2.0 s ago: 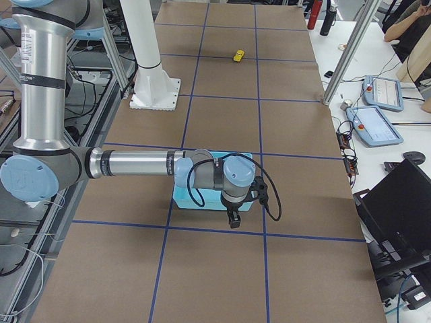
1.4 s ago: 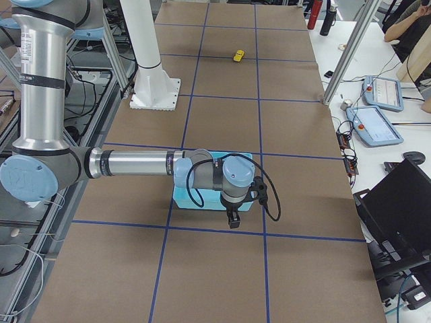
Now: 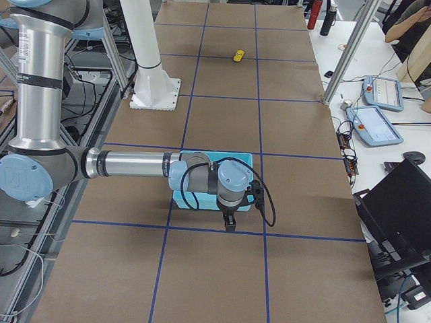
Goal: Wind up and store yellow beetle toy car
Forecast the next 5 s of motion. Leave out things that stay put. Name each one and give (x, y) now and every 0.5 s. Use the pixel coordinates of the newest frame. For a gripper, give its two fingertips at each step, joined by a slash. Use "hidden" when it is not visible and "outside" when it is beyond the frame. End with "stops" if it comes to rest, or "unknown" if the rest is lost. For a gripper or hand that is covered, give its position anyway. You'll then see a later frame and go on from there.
robot's left gripper: outside outside/(244, 2) (249, 16)/(238, 18) (240, 34)/(227, 34) (238, 41)/(225, 41) (237, 48)/(225, 45) (242, 51)/(229, 49) (248, 53)/(235, 51) (248, 55)/(236, 52) stops

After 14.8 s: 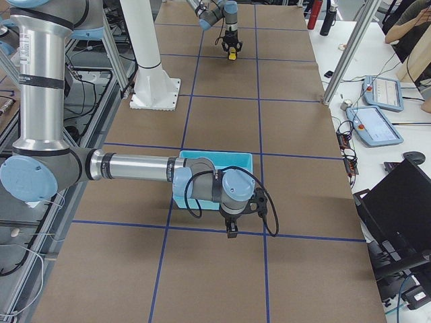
yellow beetle toy car: (232, 54) (231, 53) (230, 58) (227, 68) (225, 78) (222, 92) (220, 101) (220, 101) (220, 101) hidden hidden
robot's left gripper: (236, 57)/(229, 56) (235, 56)/(228, 55) (234, 54)/(227, 54) (238, 51)/(226, 51) (240, 49)/(227, 49) (246, 39)/(234, 40) (253, 19)/(241, 22) outside/(244, 3) outside stops
robot's right gripper: (226, 207)/(229, 231) (226, 206)/(229, 230) (226, 206)/(229, 231) (226, 206)/(230, 230) (226, 206)/(230, 231) (227, 206)/(230, 230) (229, 201)/(232, 226) (235, 190)/(237, 216) (249, 160)/(257, 183) (258, 134)/(270, 152) (258, 107)/(273, 120)

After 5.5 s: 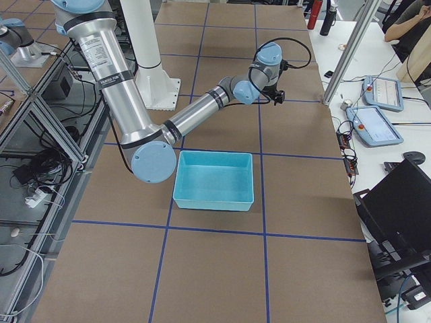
robot's right gripper: (257, 96)/(275, 104) (251, 94)/(268, 99) (252, 95)/(270, 98) (257, 93)/(274, 96) (246, 86)/(263, 89) (230, 81)/(246, 82) (221, 84)/(236, 85) (216, 91)/(231, 92) (213, 95)/(227, 97) (213, 97)/(227, 99) (216, 97)/(224, 98)

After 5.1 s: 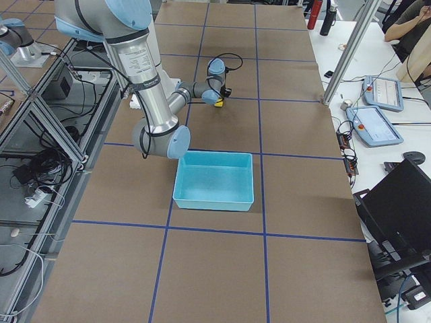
yellow beetle toy car: (219, 100) (230, 97) (242, 93) (253, 89) (240, 111) (227, 135) (221, 154) (215, 174) (218, 179) stops
robot's right gripper: (216, 97)/(223, 98) (226, 86)/(234, 87) (252, 80)/(260, 82) (253, 86)/(261, 89) (237, 109)/(246, 111) (219, 133)/(229, 135) (206, 156)/(216, 158) (209, 168)/(219, 170) (214, 175)/(223, 177) (214, 173)/(224, 174) (210, 173)/(219, 175)

